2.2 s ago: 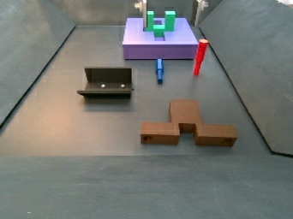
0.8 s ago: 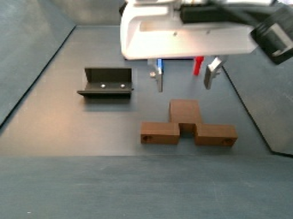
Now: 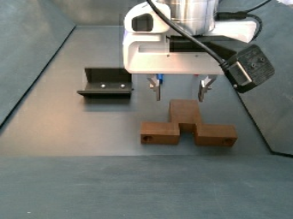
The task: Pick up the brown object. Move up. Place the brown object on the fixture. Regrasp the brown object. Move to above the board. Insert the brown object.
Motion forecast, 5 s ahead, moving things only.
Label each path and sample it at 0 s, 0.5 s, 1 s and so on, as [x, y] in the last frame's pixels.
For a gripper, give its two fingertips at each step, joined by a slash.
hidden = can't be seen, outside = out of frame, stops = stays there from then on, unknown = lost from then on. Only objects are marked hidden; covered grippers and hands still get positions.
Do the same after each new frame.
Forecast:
brown T-shaped block: [188, 125] [188, 125] [188, 125] [188, 125] [189, 126] [189, 126] [189, 125] [189, 116] [188, 107] [173, 101] [162, 81]
gripper: [158, 97]/[197, 99] [165, 103]/[203, 105] [166, 106]/[202, 108] [166, 110]/[202, 110] [177, 111]/[193, 111] [176, 111]/[192, 111] [175, 110]/[191, 110] [175, 98]/[192, 99] [174, 92]/[191, 92] [160, 84]/[178, 85] [147, 67]/[165, 66]

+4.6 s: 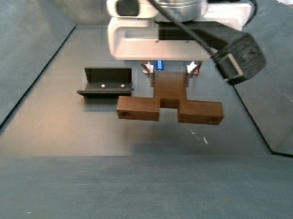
brown T-shaped block: [170, 100] [160, 77] [151, 57] [141, 52] [124, 46] [109, 47] [109, 57] [110, 67] [112, 71] [112, 74] [112, 75]
gripper: [158, 83]/[175, 83] [145, 62]/[163, 61] [139, 39]/[157, 36] [131, 34]/[149, 32] [121, 23]/[138, 25] [100, 21]/[116, 22] [98, 38]/[113, 39] [104, 48]/[119, 49] [106, 54]/[121, 55] [94, 52]/[127, 54] [88, 33]/[122, 38]

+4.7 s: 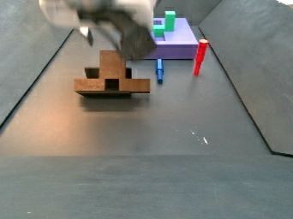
gripper: [91, 43]/[124, 45] [86, 31]/[121, 37] [72, 30]/[109, 36] [62, 28]/[101, 33] [74, 28]/[111, 31] [93, 37]/[128, 41] [95, 43]/[130, 47] [94, 55]/[127, 56] [94, 61]/[126, 61] [97, 65]/[129, 64] [96, 65]/[129, 65]

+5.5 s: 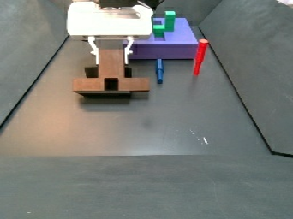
brown T-shaped block: [111, 74] [112, 74] [113, 74] [110, 63] [103, 34] [100, 0] hidden hidden hidden hidden hidden
gripper: [101, 65]/[122, 65] [105, 65]/[120, 65] [105, 64]/[120, 64] [104, 64]/[119, 64] [94, 19]/[112, 20] outside outside outside outside outside outside

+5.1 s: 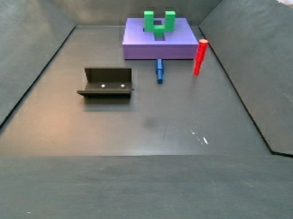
brown T-shaped block: hidden hidden hidden hidden [159, 2] [160, 3] [160, 4] [161, 8] [161, 11] [160, 14] [160, 17]
gripper: outside outside outside outside outside outside outside outside outside outside/[159, 1] [158, 1]/[159, 4]

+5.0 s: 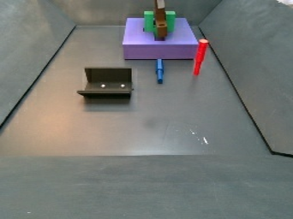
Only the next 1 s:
gripper: [158, 1]/[159, 4] [158, 6]/[159, 10] [156, 6]/[157, 10]

